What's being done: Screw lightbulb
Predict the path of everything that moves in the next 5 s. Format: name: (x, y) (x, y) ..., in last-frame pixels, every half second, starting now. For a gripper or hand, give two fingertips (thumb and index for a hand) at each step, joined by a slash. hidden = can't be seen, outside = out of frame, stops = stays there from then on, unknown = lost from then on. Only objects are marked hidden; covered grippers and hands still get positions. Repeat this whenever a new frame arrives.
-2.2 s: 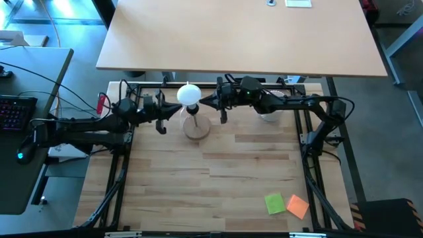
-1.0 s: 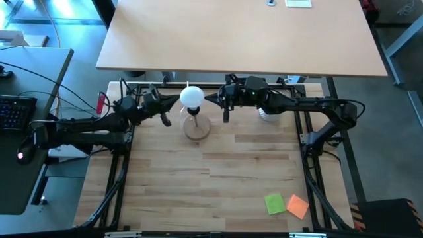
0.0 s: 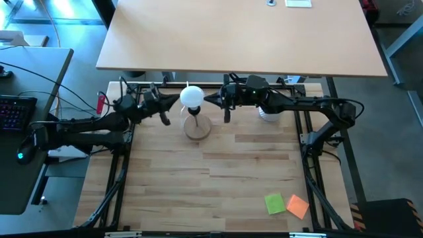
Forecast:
robot's left gripper: (180, 96)/(180, 96) (188, 111)/(188, 111) (188, 113)/(188, 113) (182, 95)/(182, 95) (183, 104)/(183, 104) (185, 102)/(185, 102) (181, 100)/(181, 100) (186, 100)/(186, 100) (185, 105)/(185, 105) (185, 100)/(185, 100) (187, 109)/(187, 109)
robot's right gripper: (205, 99)/(205, 98) (206, 87)/(206, 87) (212, 87)/(212, 86) (205, 99)/(205, 99) (209, 85)/(209, 85) (207, 93)/(207, 93) (213, 85)/(213, 85) (209, 93)/(209, 93) (214, 85)/(214, 85) (210, 97)/(210, 97) (212, 88)/(212, 88)

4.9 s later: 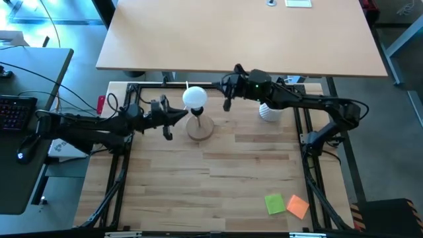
robot's left gripper: (189, 112)/(189, 112) (182, 96)/(182, 96) (185, 108)/(185, 108) (181, 92)/(181, 92) (189, 109)/(189, 109) (185, 94)/(185, 94) (189, 102)/(189, 102) (190, 106)/(190, 106) (188, 106)/(188, 106) (193, 105)/(193, 105) (193, 101)/(193, 101)
robot's right gripper: (212, 83)/(212, 83) (210, 101)/(210, 101) (212, 82)/(212, 82) (210, 100)/(210, 100) (215, 80)/(215, 80) (213, 106)/(213, 106) (213, 90)/(213, 90) (216, 104)/(216, 100) (201, 109)/(201, 99) (198, 105)/(198, 98) (198, 102)/(198, 97)

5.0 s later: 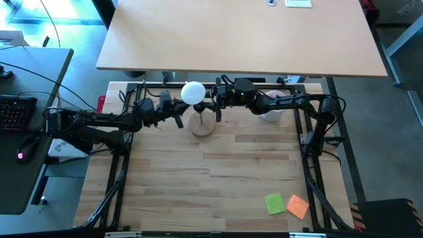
white lightbulb: (194, 93) (203, 93) (205, 95) (205, 95) (213, 102) (231, 124) (224, 140) (218, 145) (213, 150) (208, 153) (210, 151)
robot's left gripper: (193, 101)/(193, 101) (194, 99)/(194, 99) (198, 100)/(198, 100) (199, 103)/(199, 103) (194, 102)/(194, 102) (186, 112)/(186, 112) (198, 127)/(198, 127) (203, 145)/(203, 145) (201, 150)/(201, 150) stops
robot's right gripper: (198, 102)/(198, 97) (198, 103)/(198, 97) (197, 105)/(197, 98) (196, 105)/(196, 98) (207, 98)/(208, 91) (232, 129)/(232, 122) (224, 149)/(225, 143) (214, 152)/(215, 147) (212, 156)/(213, 150) (211, 158)/(211, 152) (218, 156)/(219, 147)

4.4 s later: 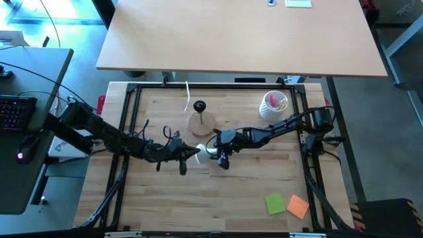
white lightbulb: (208, 153) (209, 151) (210, 149) (212, 146) (213, 143) stops
robot's left gripper: (200, 150)/(200, 150) (200, 150)/(200, 150) (194, 148)/(194, 148) (166, 128)/(166, 128) (157, 120)/(157, 120) (167, 126)/(167, 126) (169, 129)/(169, 129) (169, 128)/(169, 128) (169, 128)/(169, 128) (165, 125)/(165, 125) (166, 126)/(166, 126)
robot's right gripper: (211, 158)/(211, 152) (215, 157)/(216, 148) (232, 156)/(232, 145) (257, 143)/(258, 132) (273, 134)/(273, 130) (273, 143)/(273, 143) (268, 141)/(268, 141) (264, 138)/(264, 138) stops

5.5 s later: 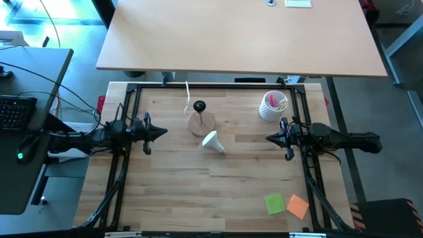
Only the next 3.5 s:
human hand: outside outside (5, 212)/(1, 202) (25, 167)/(10, 154) (33, 151)/(19, 139) stops

